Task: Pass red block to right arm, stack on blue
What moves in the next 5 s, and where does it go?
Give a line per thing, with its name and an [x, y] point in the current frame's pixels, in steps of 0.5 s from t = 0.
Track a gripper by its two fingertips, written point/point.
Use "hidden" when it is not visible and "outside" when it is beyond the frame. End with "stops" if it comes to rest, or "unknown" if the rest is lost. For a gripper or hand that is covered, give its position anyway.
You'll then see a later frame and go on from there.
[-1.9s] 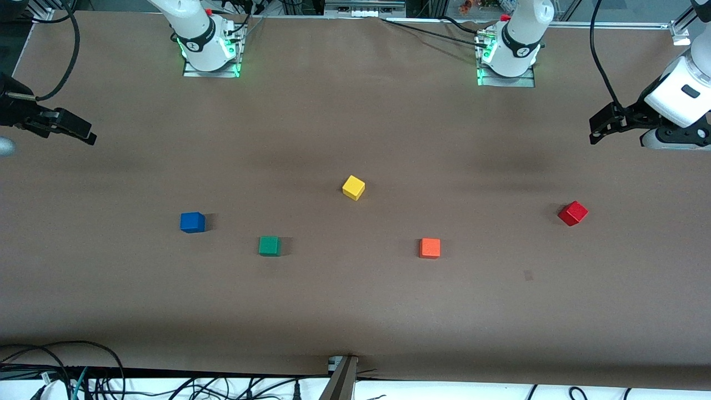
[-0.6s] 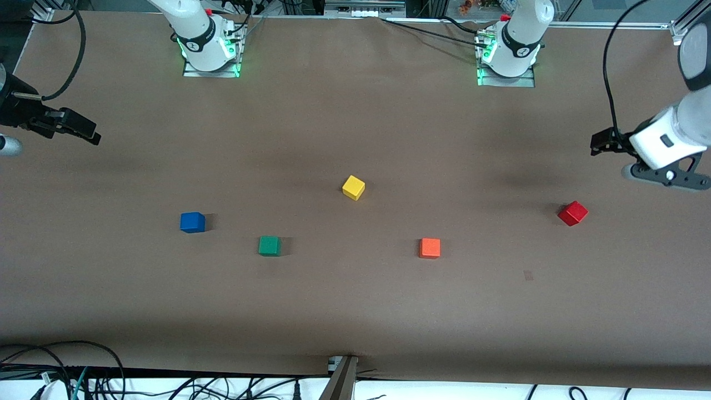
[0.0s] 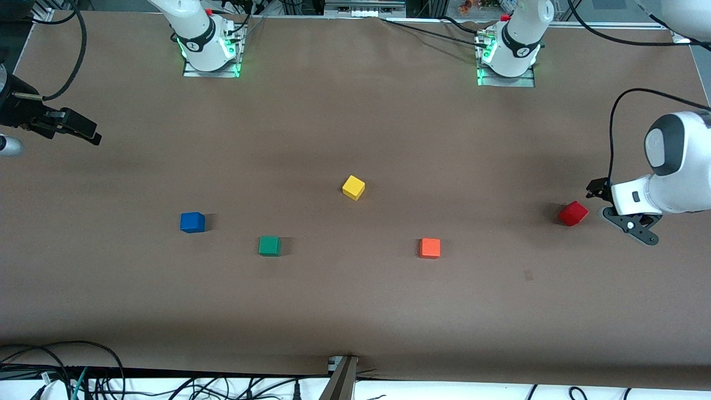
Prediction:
red block: [573, 213] [573, 213] [573, 213] [573, 213] [561, 221] [519, 226] [455, 211] [397, 190] [368, 178] [360, 175] [360, 176]
robot's left gripper: [589, 196]/[619, 215] [571, 201]/[597, 221] [565, 204]/[589, 224] [562, 207]/[580, 222] [564, 211]/[576, 226] [515, 221]/[524, 240] [438, 200]/[442, 221] [386, 179]/[386, 201] [355, 165]/[354, 187] stops
robot's right gripper: [55, 135]/[97, 141] [55, 135]/[97, 141] [55, 135]/[97, 141] [55, 135]/[97, 141] [55, 135]/[97, 142] [54, 136]/[96, 142] [54, 136]/[96, 142] [54, 136]/[96, 142] [61, 140]/[102, 146] [101, 153]/[140, 148] [159, 156]/[178, 148]

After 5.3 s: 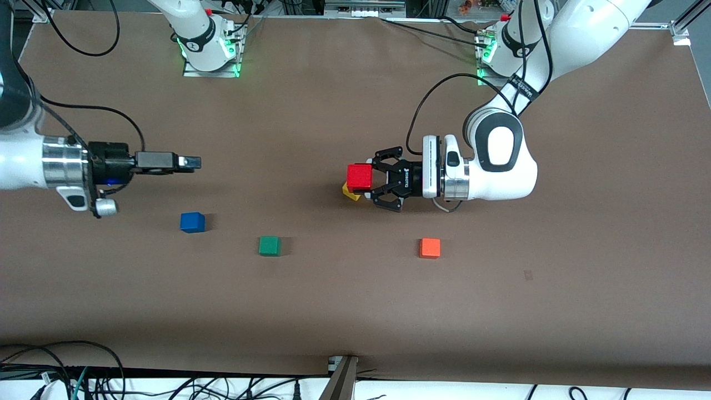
red block: [360, 177] [360, 177] [360, 177] [360, 177] [360, 177] [360, 177] [360, 178] [360, 178] [357, 180] [352, 184] [319, 189]
robot's right gripper: [194, 167]/[201, 163] [258, 188]/[261, 188] [296, 204]/[301, 199] [327, 200]/[331, 191] [348, 194]/[353, 185] [348, 189]/[353, 180] [347, 183]/[351, 174] [352, 180]/[356, 173] [354, 180]/[357, 175] [348, 184]/[351, 179] [312, 191]/[317, 185]

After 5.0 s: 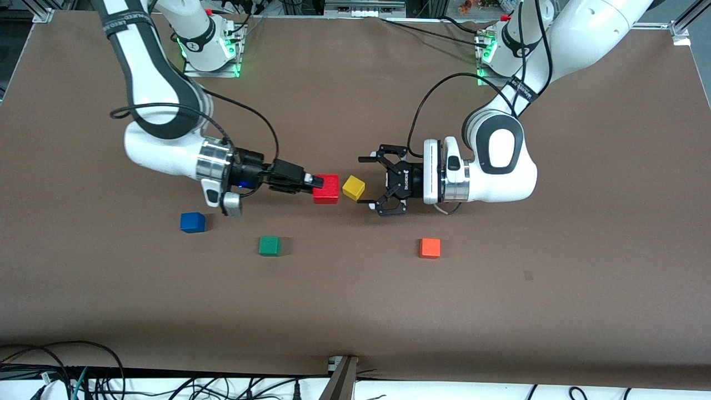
red block: [325, 189] [250, 188] [193, 182] [186, 194] [180, 207] [175, 217] [179, 218] [182, 220] stops
robot's left gripper: [358, 161]/[357, 201] [369, 167]/[369, 207] [375, 167]/[379, 206] [391, 167]/[404, 204] [460, 177]/[485, 209] [533, 170]/[566, 196] [567, 149]/[611, 161] [592, 140]/[639, 144] stops
robot's right gripper: [317, 190]/[322, 184] [235, 190]/[241, 183] [180, 184]/[192, 178] [144, 191]/[163, 188] [150, 211]/[170, 209] [159, 219]/[179, 216] [164, 220]/[184, 218] [168, 219]/[188, 218] stops

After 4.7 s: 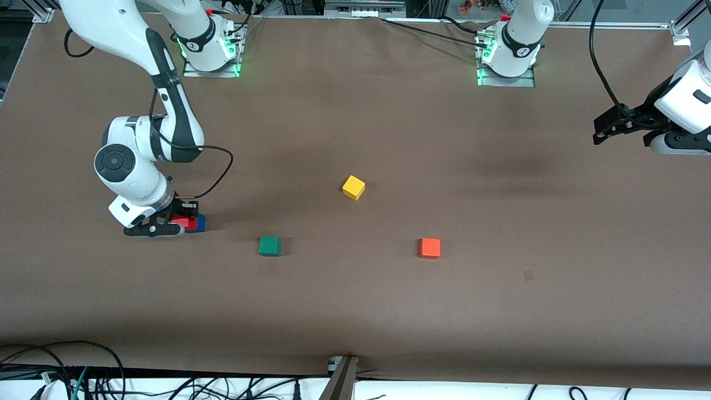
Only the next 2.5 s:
robot's right gripper: [170, 218]/[190, 218] [171, 218]/[190, 218] [167, 217]/[193, 217] [153, 215]/[187, 215] [111, 187]/[147, 190] [64, 125]/[105, 128]

